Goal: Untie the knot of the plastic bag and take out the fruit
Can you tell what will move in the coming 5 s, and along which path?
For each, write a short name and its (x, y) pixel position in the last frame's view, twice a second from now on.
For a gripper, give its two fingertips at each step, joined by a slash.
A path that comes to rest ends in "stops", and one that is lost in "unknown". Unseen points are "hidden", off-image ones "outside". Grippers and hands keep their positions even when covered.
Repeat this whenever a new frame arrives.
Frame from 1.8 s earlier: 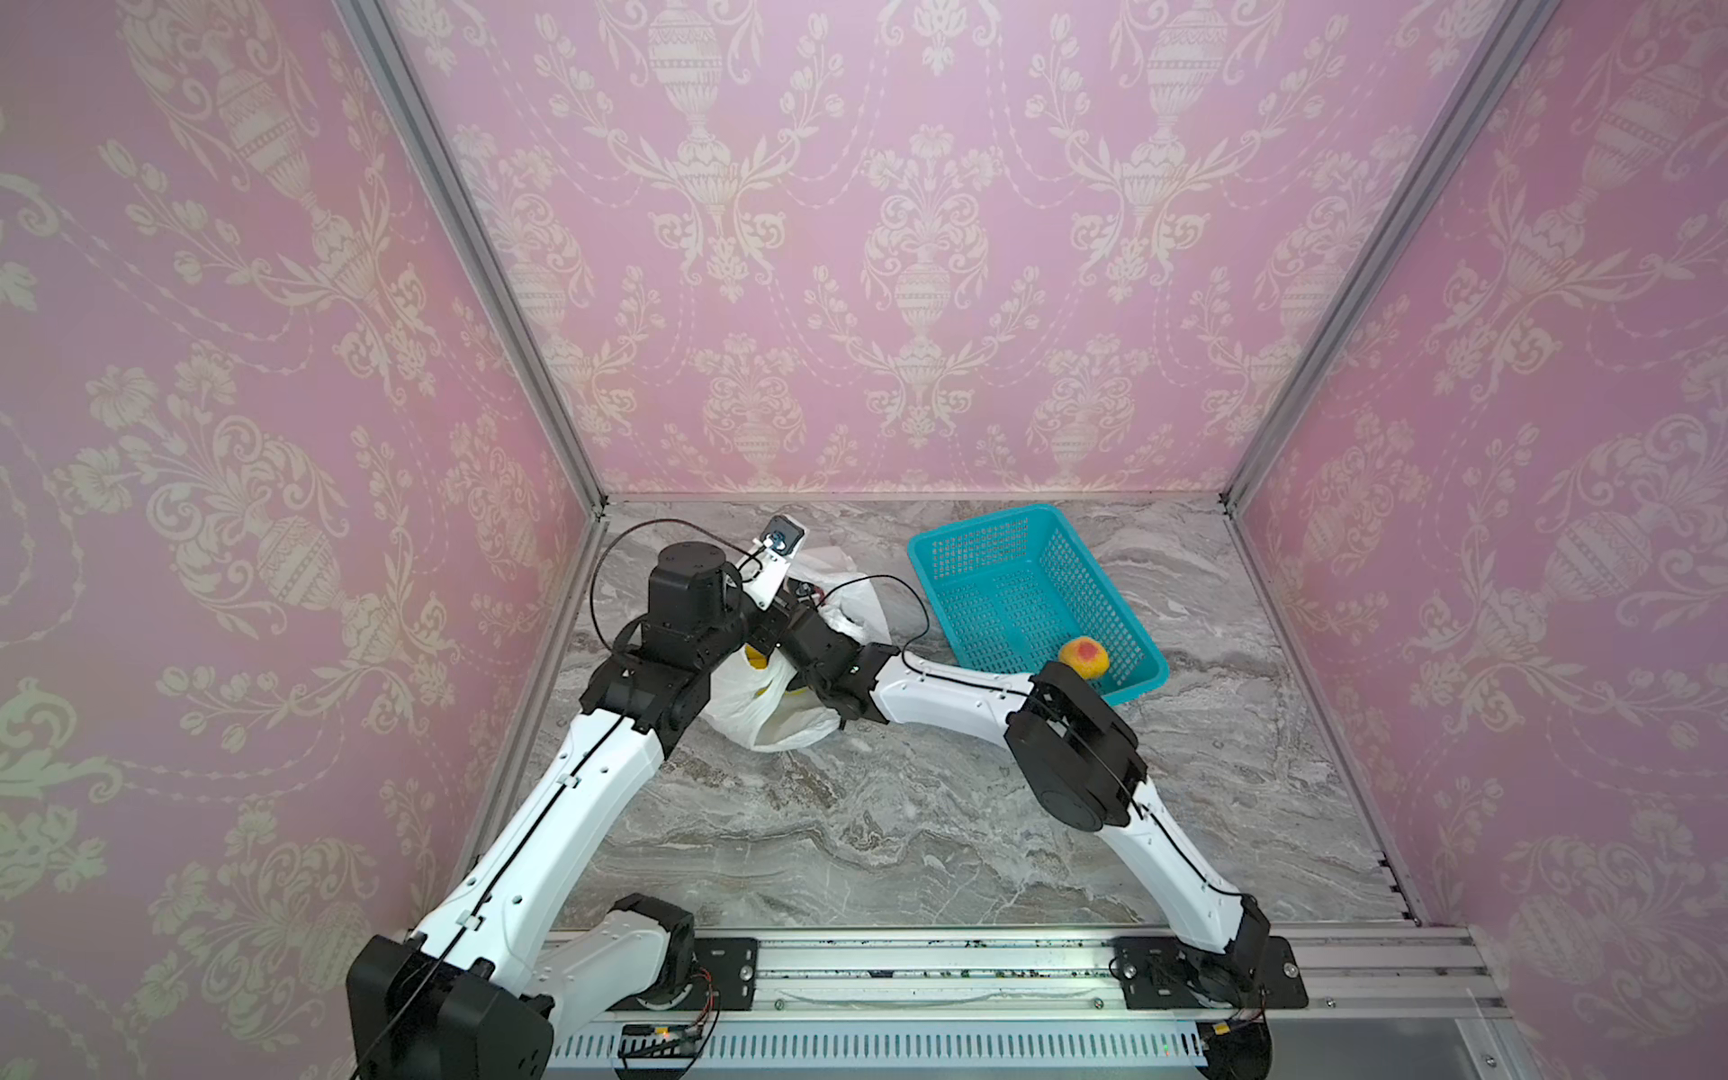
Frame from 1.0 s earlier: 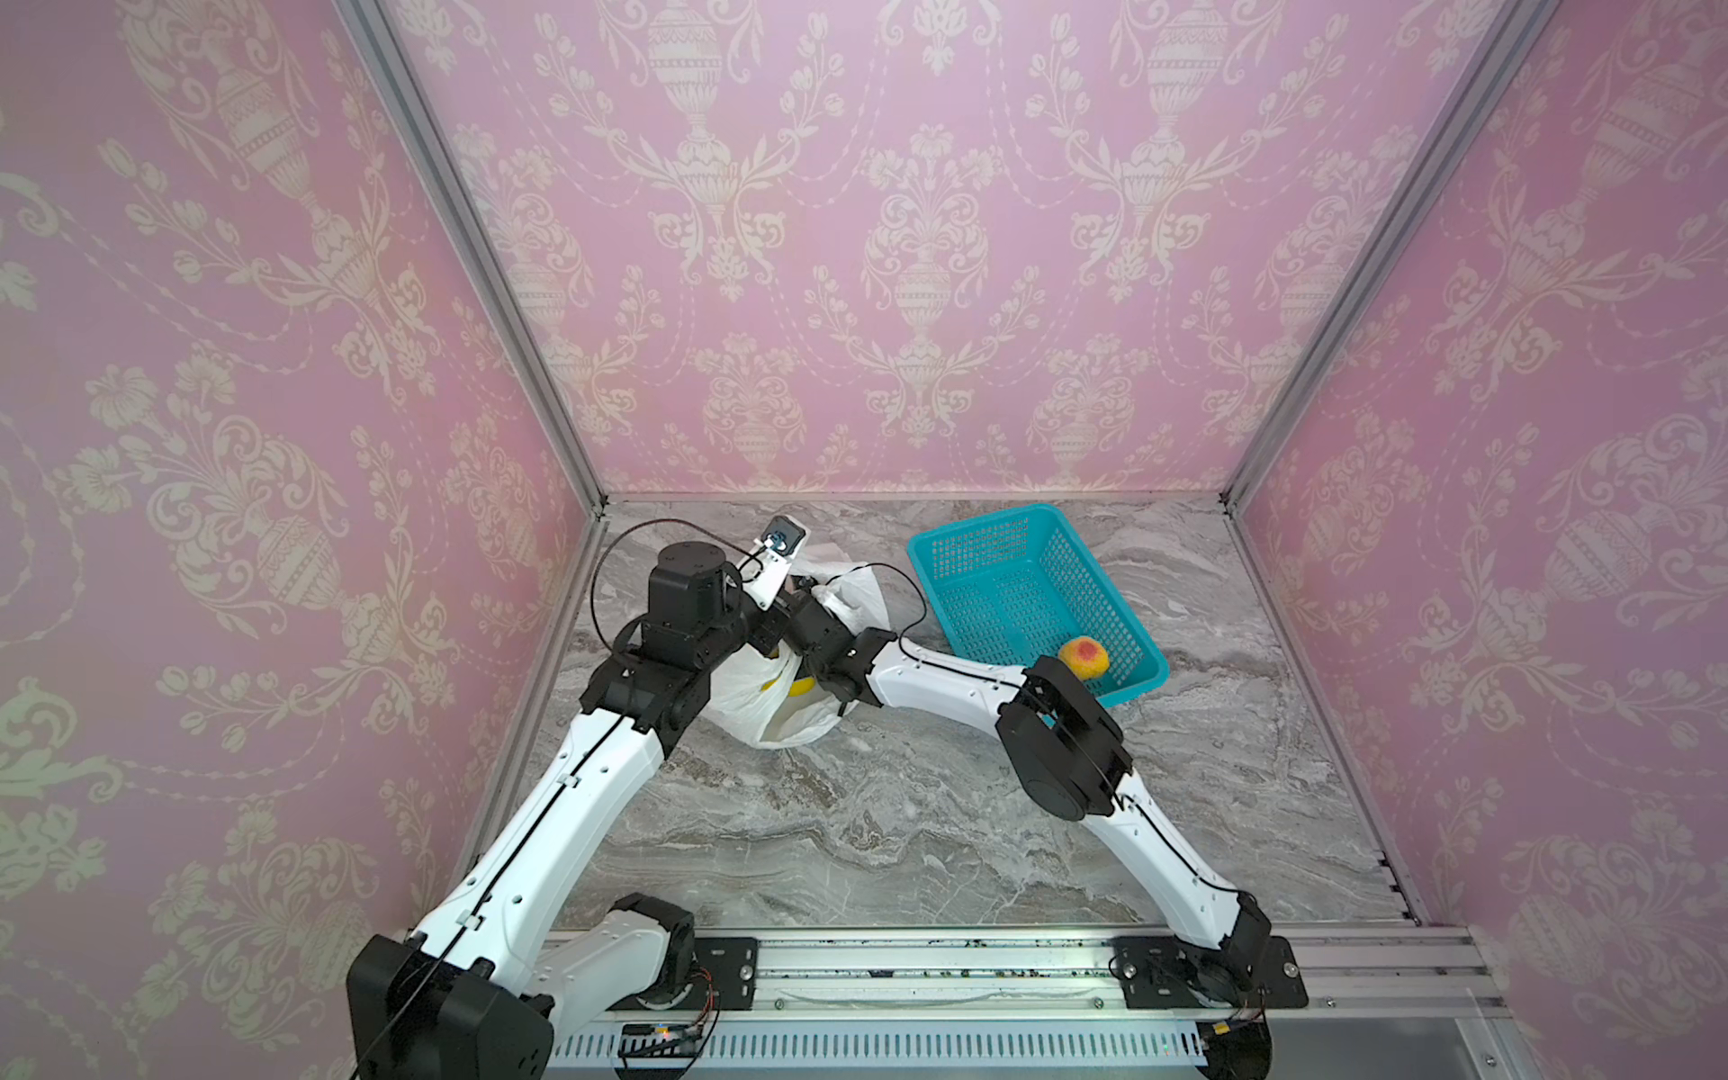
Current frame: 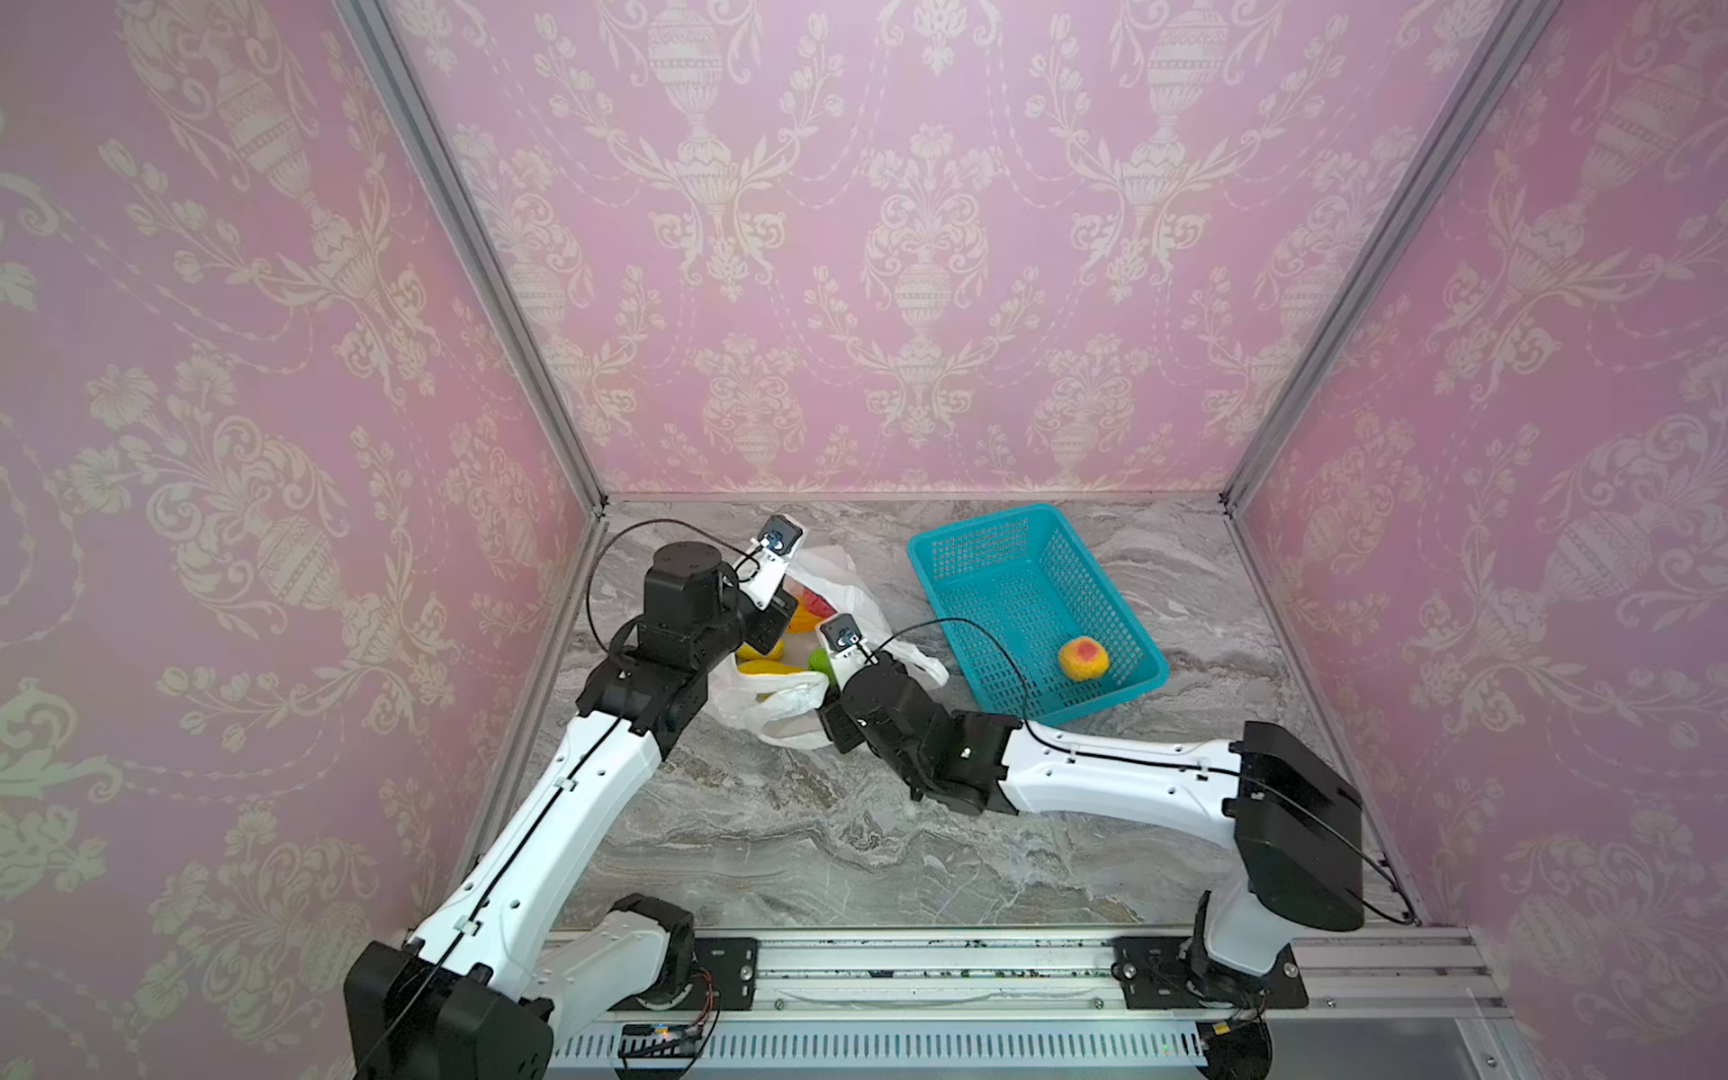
round green fruit: (824, 664) (983, 624) (1094, 611) hidden hidden (994, 661) (1018, 686) stops
robot's right gripper: (811, 680)/(850, 657) (949, 633)/(992, 618) (1078, 608)/(1120, 614) (1029, 615)/(1066, 620) (1020, 629)/(1062, 633) (1030, 617)/(1080, 622) (974, 649)/(1004, 633) (825, 723)/(843, 698) (833, 724)/(851, 700) (890, 769)/(905, 741) (801, 764)/(812, 750)

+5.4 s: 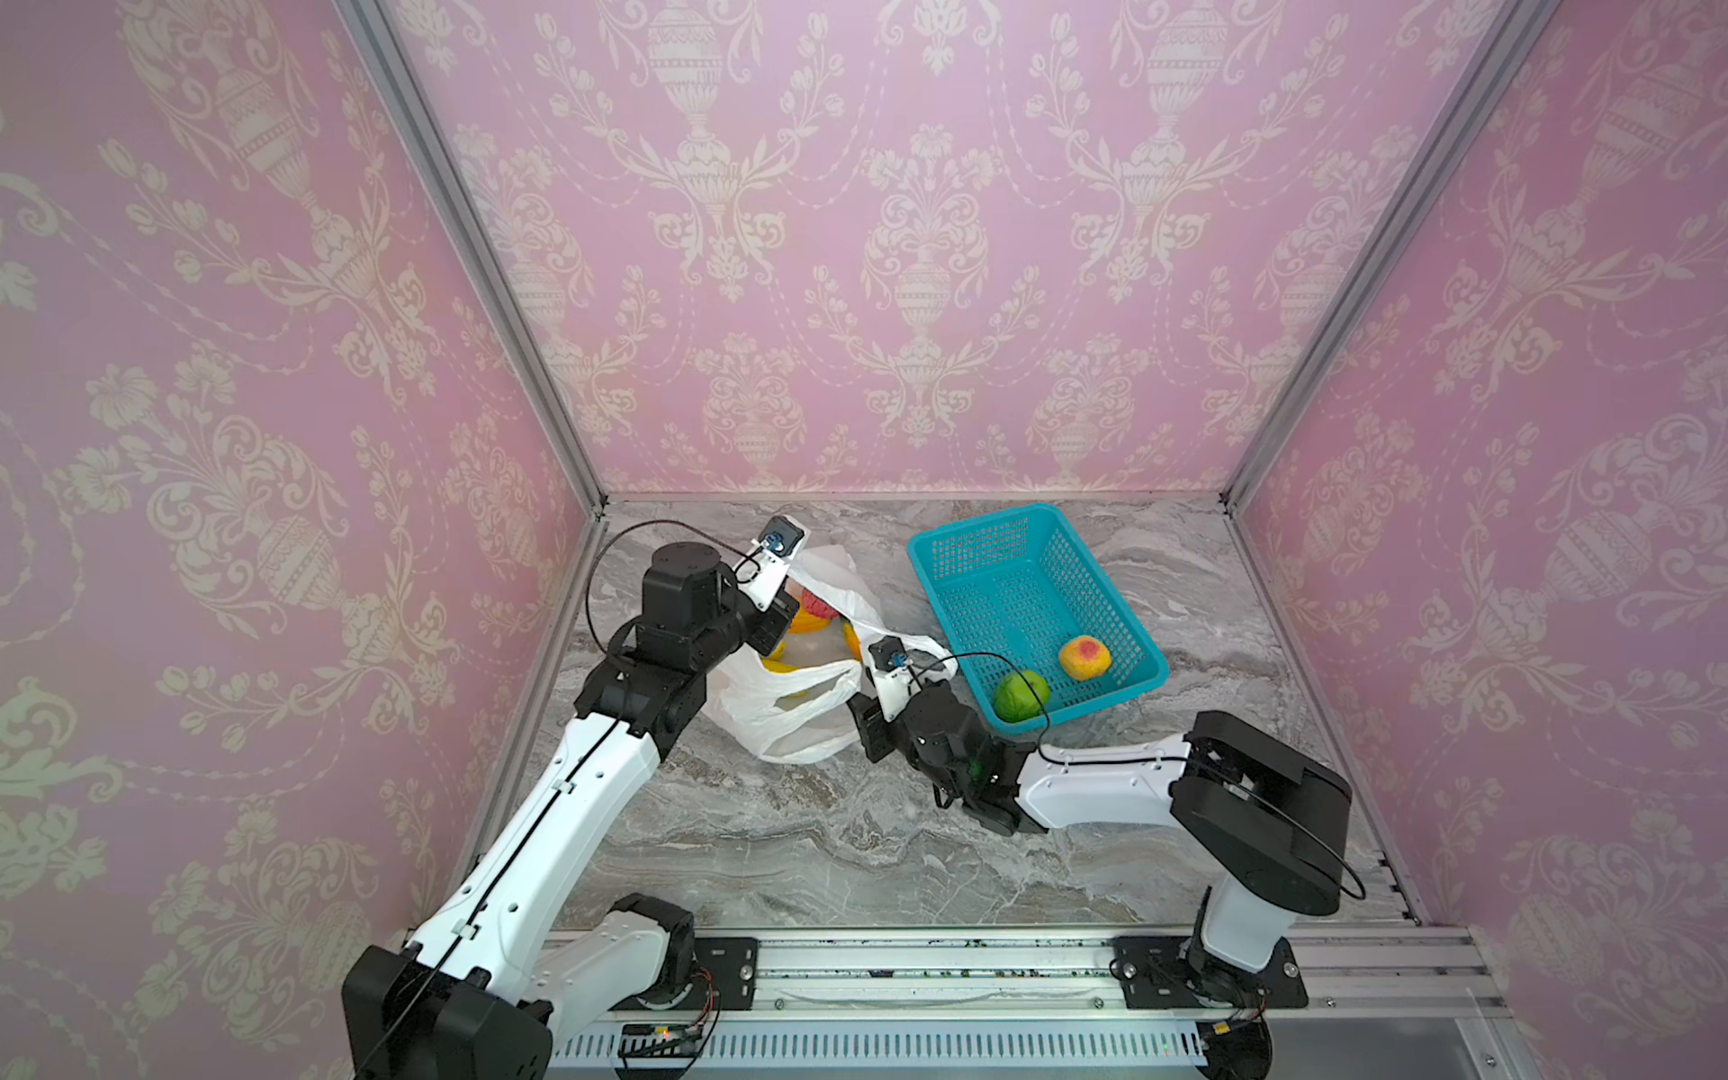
robot's right gripper: (841, 688)/(864, 674) (738, 710)/(780, 673) (706, 761)/(745, 717) (740, 723)/(772, 689) (659, 750)/(681, 720) (771, 727)/(808, 689) (795, 702)/(822, 678) (739, 696)/(784, 660) (738, 710)/(778, 676) (767, 661)/(790, 645) (767, 673)/(787, 657)

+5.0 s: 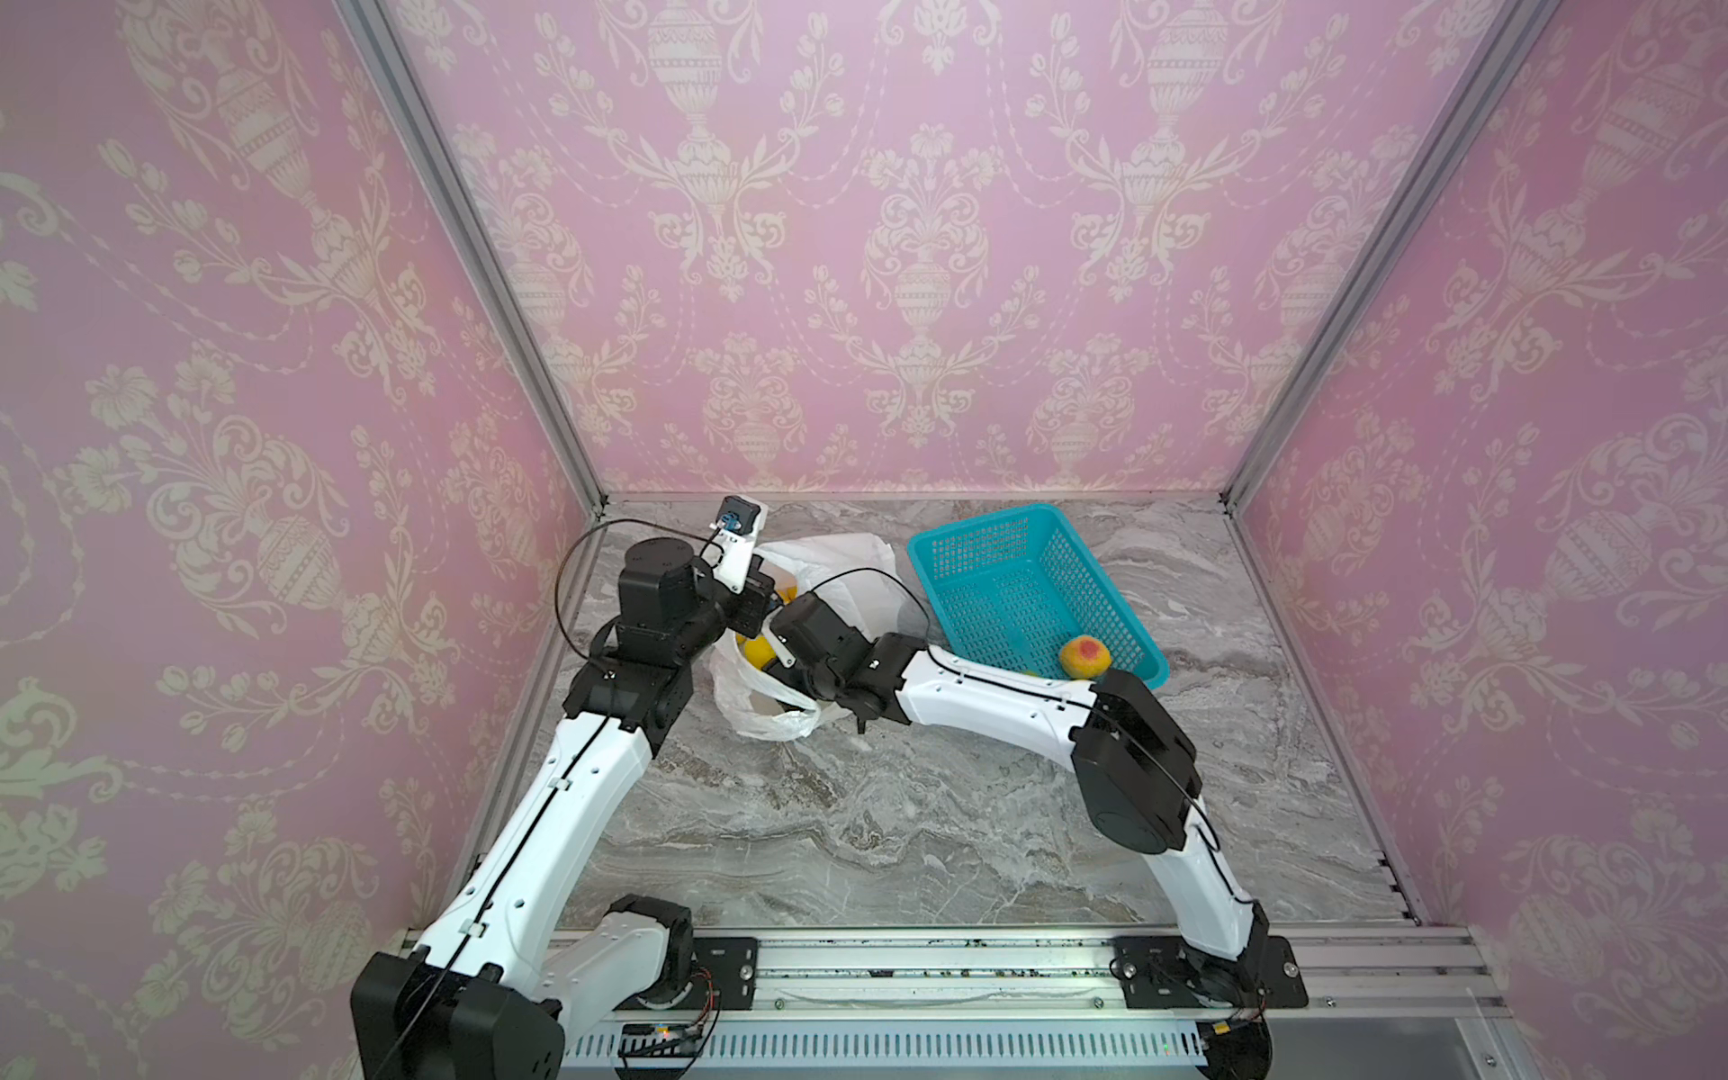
yellow banana: hidden (859, 632) (957, 618) (1036, 623) (1046, 654) (1041, 674) stops
robot's right gripper: (767, 673)/(787, 657) (862, 644)/(885, 633) (943, 630)/(966, 624) (1050, 614)/(1072, 615) (1037, 647)/(1058, 648) (1018, 652)/(1059, 651) (1031, 637)/(1071, 635) (933, 706)/(956, 684) (839, 729)/(855, 709) (841, 698)/(854, 687) (856, 692)/(873, 679)

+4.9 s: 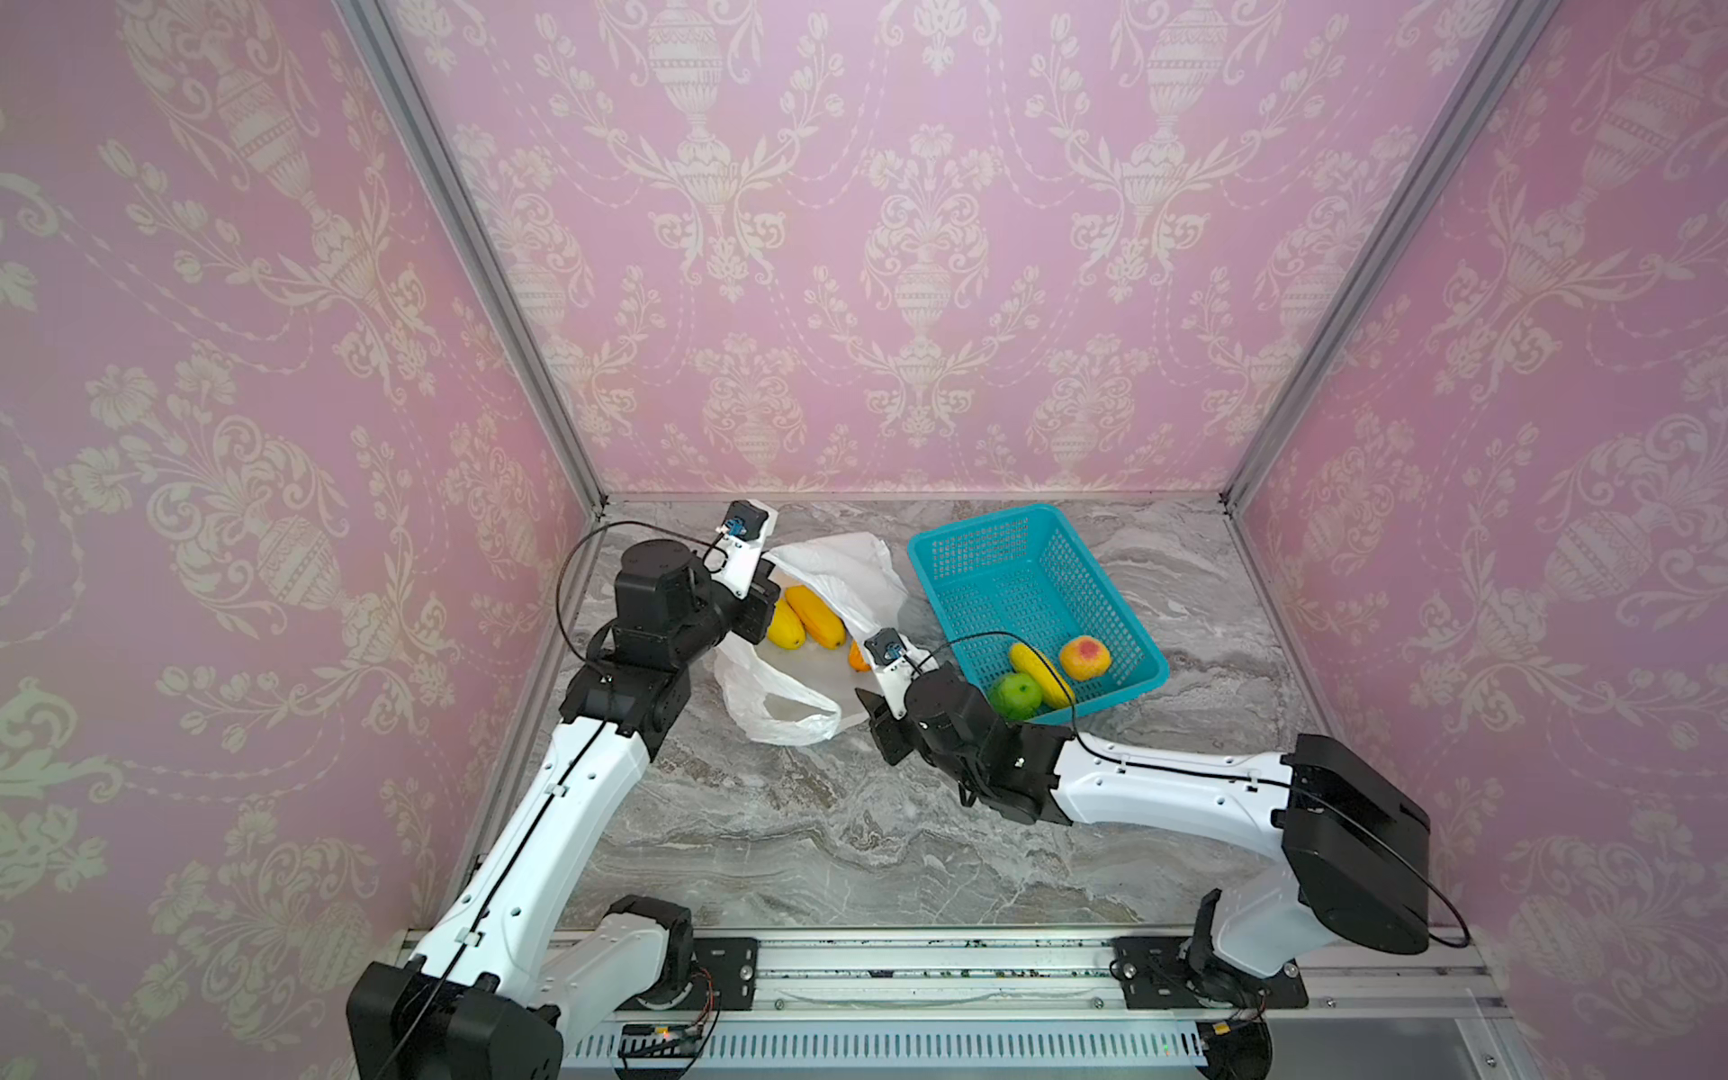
white plastic bag: (807, 637) (805, 639) (805, 634) (803, 630) (805, 624) (812, 627) (818, 637) (832, 643) (839, 651) stops
yellow mango: (780, 621) (780, 621) (780, 621) hidden hidden hidden (805, 637) (832, 644) (870, 641) (955, 625) (1070, 604)
long orange fruit: (815, 616) (811, 616) (806, 612) (800, 604) (805, 595) hidden hidden hidden (842, 659) stops
robot's right gripper: (857, 692)/(877, 677) (807, 717)/(820, 706) (801, 667)/(820, 659) (756, 651)/(790, 637) (759, 635)/(801, 621) (768, 633)/(801, 626) (802, 659)/(821, 654) (841, 667)/(857, 662) (867, 685)/(882, 676) (945, 670)/(961, 660) (1077, 640)/(1096, 640)

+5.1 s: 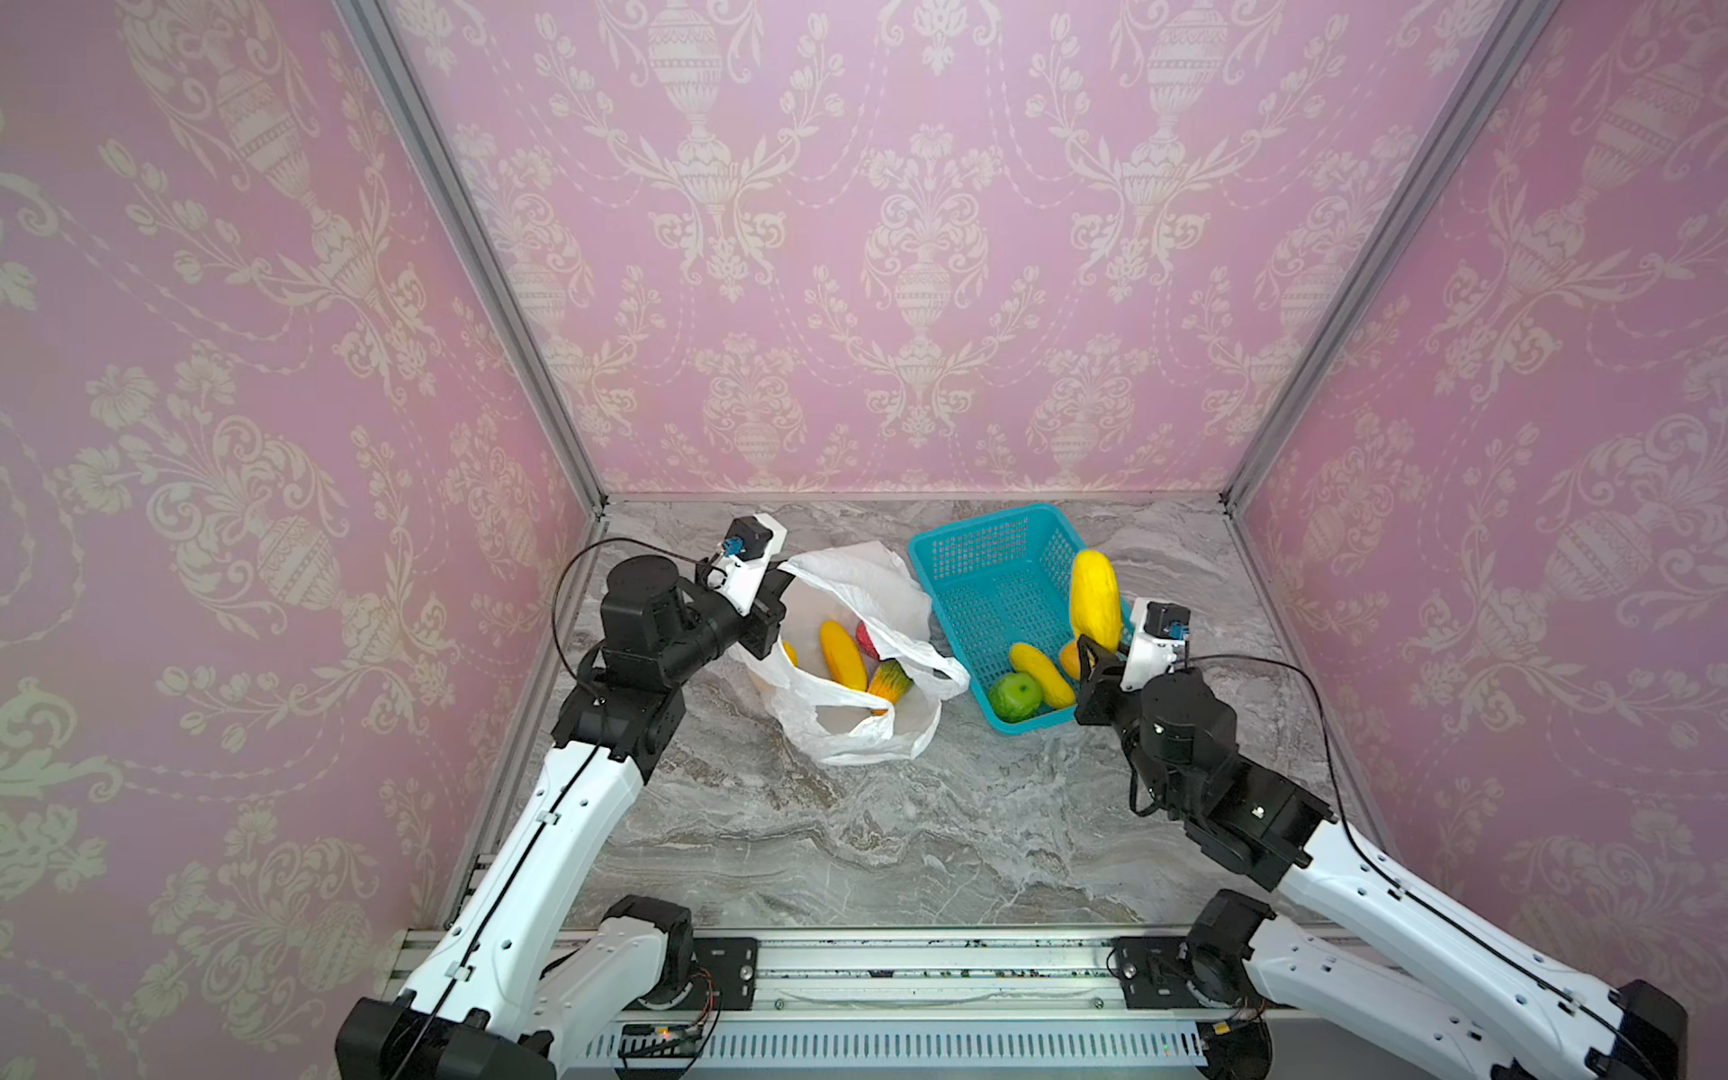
yellow mango: (1093, 599) (1063, 617) (1044, 625) stops
robot's right gripper: (1080, 640)/(1099, 641) (1051, 646)/(1067, 648) (1042, 658)/(1070, 661) (1048, 645)/(1094, 650) (1024, 659)/(1052, 648) (876, 736)/(898, 707) (898, 744)/(926, 705) (956, 805)/(973, 755) (852, 798)/(866, 760) (755, 704)/(778, 669) (652, 705)/(682, 658)

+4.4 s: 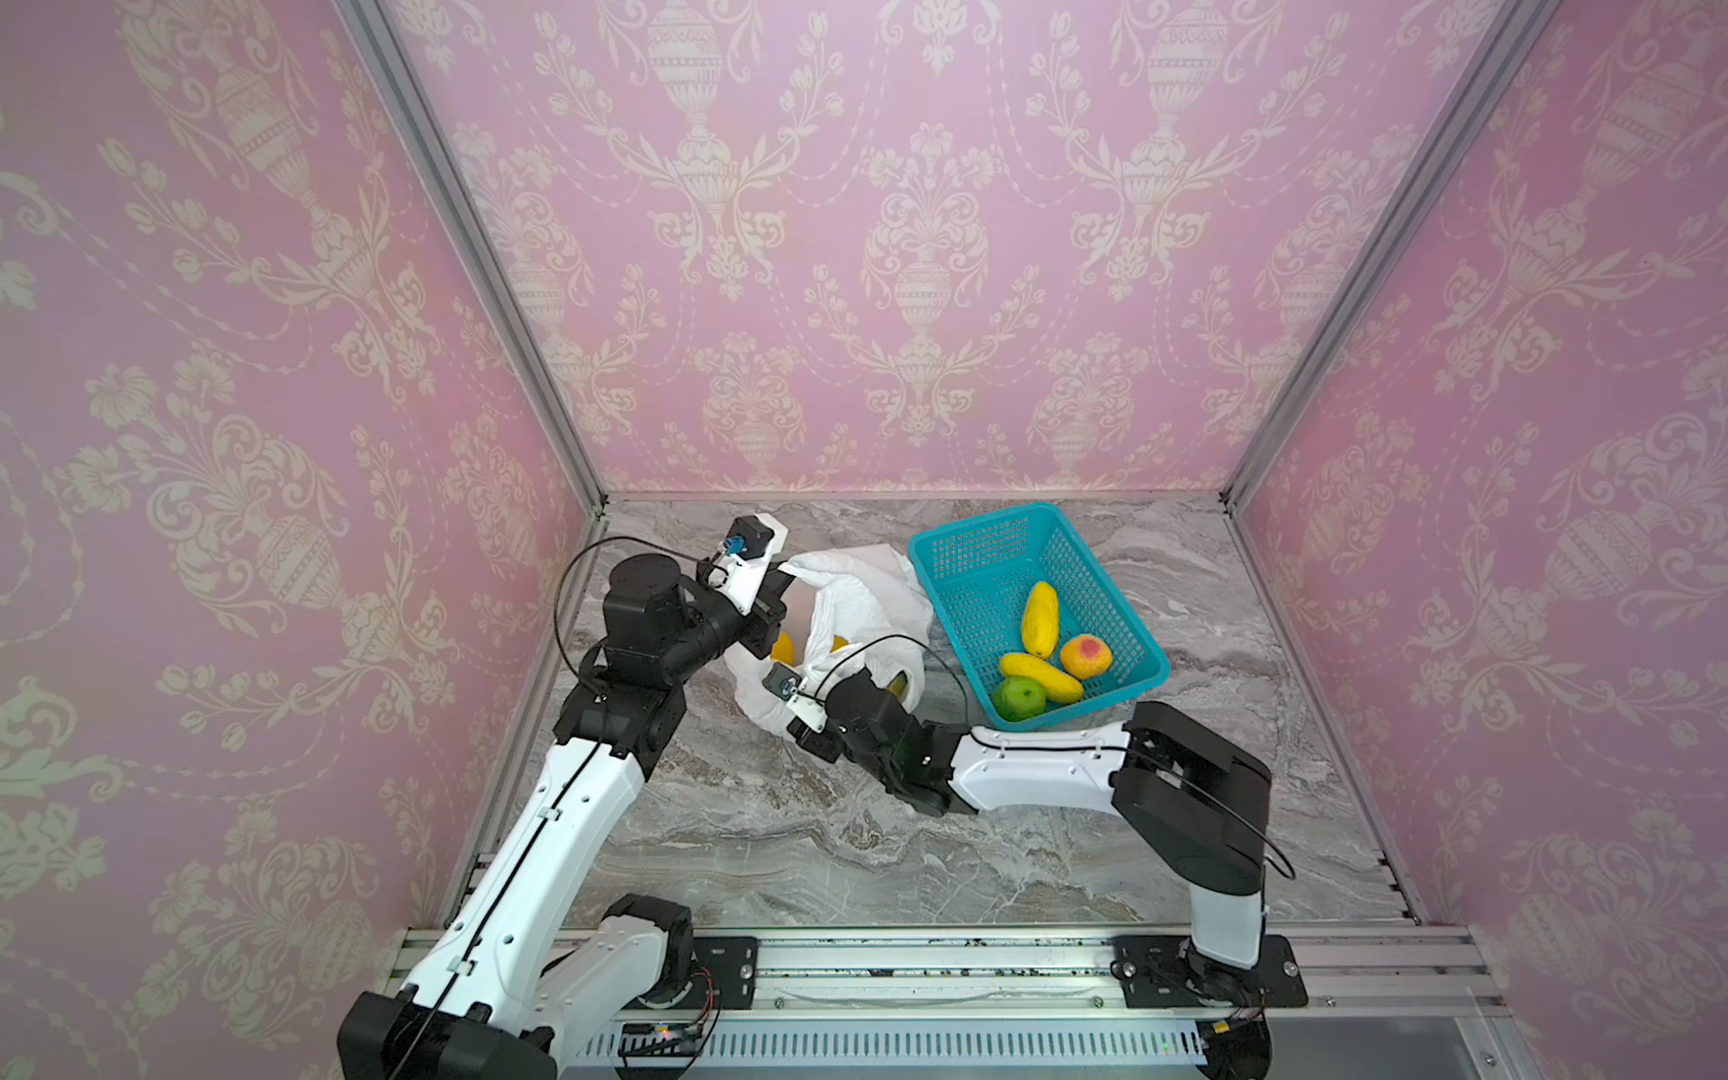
white plastic bag: (834, 645) (829, 645) (825, 645) (820, 646) (815, 648) (809, 650) (806, 651) stops
long orange fruit: (837, 656) hidden hidden hidden hidden hidden hidden hidden (780, 645) stops
robot's right gripper: (783, 702)/(804, 671) (662, 719)/(689, 672) (646, 669)/(681, 627) (650, 661)/(687, 621) (634, 674)/(678, 632) (627, 672)/(677, 626) (621, 661)/(674, 612) (647, 717)/(689, 665) (696, 721)/(748, 666) (712, 686)/(747, 655) (734, 666)/(777, 636)

